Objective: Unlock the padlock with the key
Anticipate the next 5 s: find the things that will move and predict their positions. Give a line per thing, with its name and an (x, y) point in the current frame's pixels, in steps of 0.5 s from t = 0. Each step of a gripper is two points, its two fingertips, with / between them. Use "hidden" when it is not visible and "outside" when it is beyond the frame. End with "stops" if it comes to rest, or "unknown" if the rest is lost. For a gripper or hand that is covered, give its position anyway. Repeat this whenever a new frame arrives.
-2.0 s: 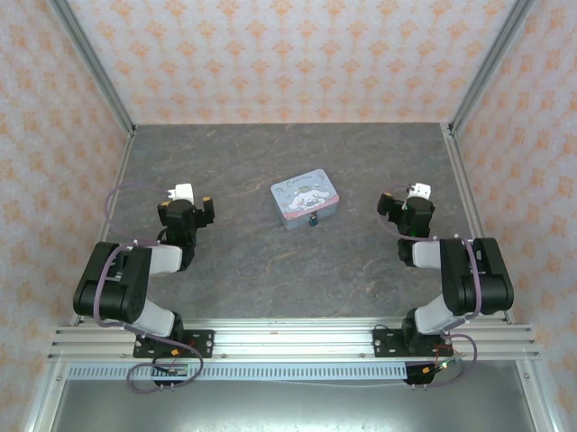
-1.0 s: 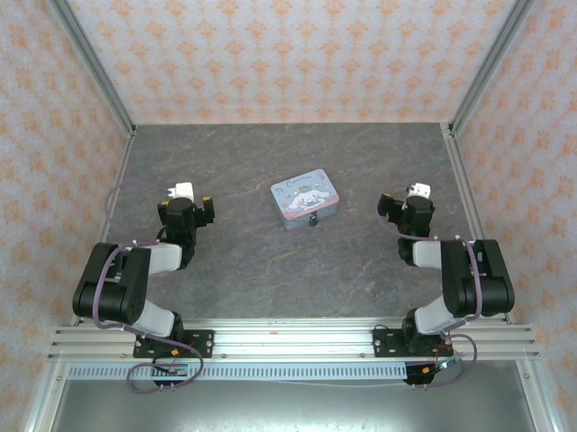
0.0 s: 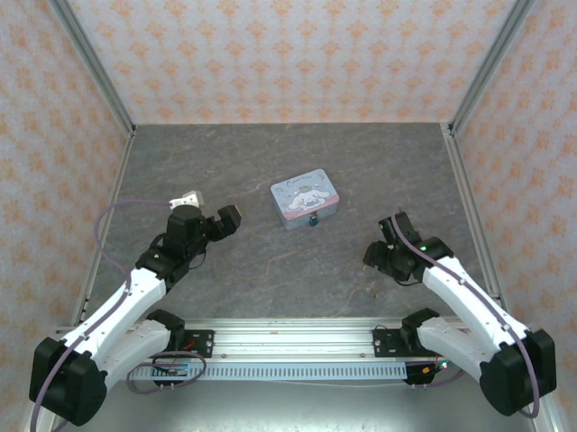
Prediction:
small silver key: (371, 292) (371, 292) (371, 292) (371, 292) (371, 291) (365, 287) (346, 262) (296, 204) (281, 197) stops
robot's left gripper: (207, 221)/(234, 211) (210, 224)/(237, 214) (210, 223)/(237, 212) (210, 222)/(237, 212) (211, 221)/(238, 210) (211, 221)/(238, 210) (222, 215)/(246, 205) (256, 186)/(266, 184) (274, 184)/(281, 184) (283, 188)/(286, 188) (283, 187)/(283, 187)
robot's right gripper: (371, 258)/(388, 266) (369, 285)/(383, 292) (369, 288)/(381, 294) (369, 294)/(379, 299) (371, 295)/(375, 296) (371, 292)/(371, 292) (349, 260)/(349, 260) (296, 198)/(296, 198) (285, 200)/(285, 200) (283, 199)/(283, 199) (285, 199)/(288, 197)

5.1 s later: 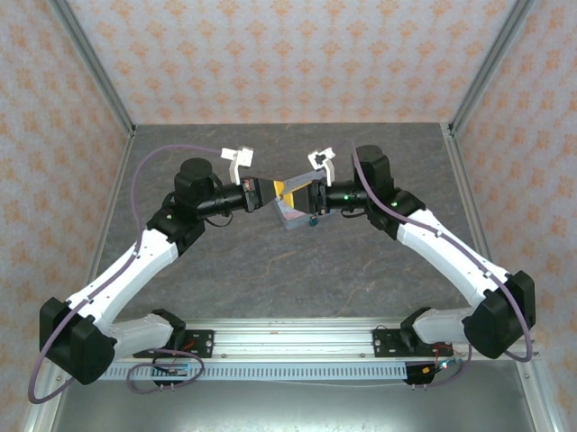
small silver key: (281, 196) (279, 194) (279, 193) (279, 191) (279, 191) (279, 191) (280, 191) (290, 198) (313, 208) (319, 209) (320, 208)
robot's left gripper: (283, 185)/(283, 185) (282, 183)/(282, 183) (280, 183)/(280, 183) (280, 179)/(280, 179) (280, 179)/(280, 179) (280, 179)/(280, 179) (279, 178)/(279, 178) (264, 179)/(278, 179) (260, 214)/(279, 204) (274, 222)/(294, 210) (271, 225)/(290, 213)
robot's right gripper: (285, 198)/(289, 196) (280, 193)/(284, 191) (279, 195)/(283, 192) (278, 201)/(282, 199) (278, 192)/(281, 190) (278, 192)/(280, 190) (278, 191)/(278, 191) (294, 199)/(294, 199) (322, 208)/(322, 208) stops

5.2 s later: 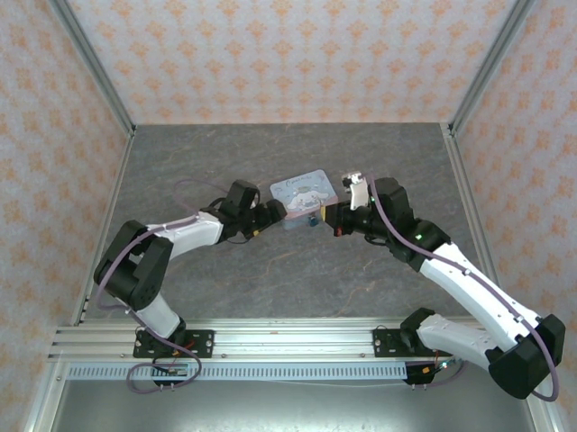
small teal padlock: (313, 220) (289, 222) (284, 216) (284, 216) (284, 216) (284, 216) (284, 216) hidden hidden hidden hidden
small silver key: (320, 208) (319, 209) (316, 204) (310, 200) (304, 196) stops
robot's left gripper: (262, 226)/(282, 214) (241, 212)/(261, 200) (232, 201)/(256, 188) (244, 209)/(266, 202) (256, 216)/(277, 212) (269, 218)/(287, 218) (279, 221)/(294, 223) (278, 216)/(293, 219) (283, 216)/(295, 219) (283, 216)/(293, 218) (287, 217)/(295, 218)
robot's right gripper: (324, 209)/(324, 209) (323, 211)/(324, 211) (318, 207)/(318, 207) (305, 197)/(305, 197) stops

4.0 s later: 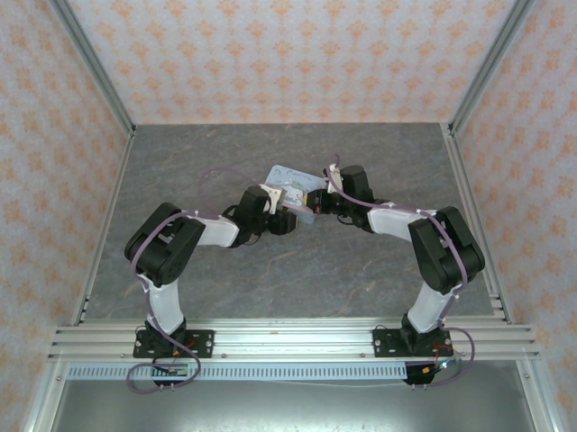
small silver key: (303, 196) (303, 197) (304, 197) (307, 201) (316, 219) (310, 237) (307, 232) (304, 227) stops
robot's left gripper: (283, 217)/(295, 219) (283, 216)/(293, 218) (287, 217)/(295, 218) (289, 217)/(294, 217) (293, 218)/(298, 216) stops
robot's right gripper: (306, 199)/(306, 199) (306, 200)/(306, 200) (306, 200)/(306, 200) (308, 201)/(308, 201) (320, 223)/(320, 223) (313, 241)/(313, 241) (311, 237)/(311, 237) (309, 233)/(309, 233) (308, 231)/(308, 231) stops

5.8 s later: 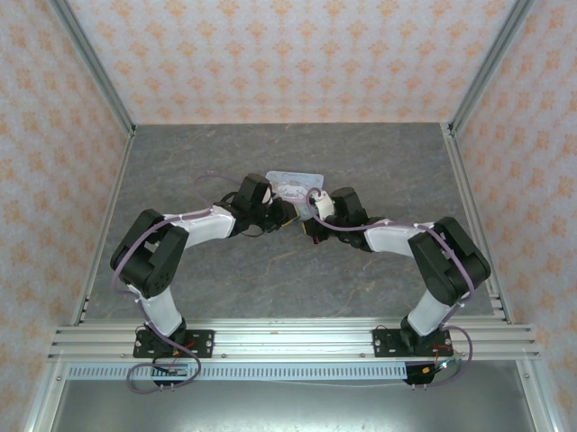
robot's left gripper: (294, 219)/(297, 216) (293, 218)/(297, 216) (292, 220)/(296, 217) (292, 220)/(295, 217) (292, 220)/(296, 218) (291, 220)/(295, 218) (293, 212)/(296, 209) (290, 224)/(298, 218) (277, 232)/(286, 222) (282, 235)/(289, 224) (287, 235)/(292, 227)
robot's right gripper: (304, 224)/(304, 224) (304, 223)/(304, 223) (303, 225)/(303, 225) (302, 225)/(302, 225) (302, 224)/(302, 224) (300, 224)/(300, 224) (299, 213)/(299, 213) (301, 223)/(301, 223) (299, 231)/(299, 231) stops

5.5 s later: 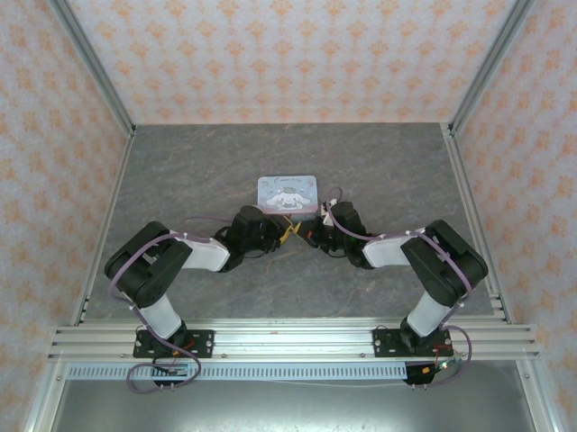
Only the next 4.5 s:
small silver key: (293, 228) (293, 227) (297, 228) (298, 243) (296, 236) (295, 228) stops
robot's left gripper: (289, 231)/(292, 225) (291, 228)/(292, 225) (292, 228)/(293, 226) (291, 228)/(291, 227) (292, 227)/(292, 226) (292, 227)/(292, 226) (292, 227)/(292, 226) (291, 226)/(291, 225) (290, 228)/(292, 224) (278, 226)/(286, 209)
robot's right gripper: (295, 230)/(296, 230) (295, 230)/(295, 230) (303, 227)/(311, 229) (302, 242)/(311, 232) (299, 241)/(306, 229) (294, 234)/(298, 225) (295, 230)/(296, 227) stops

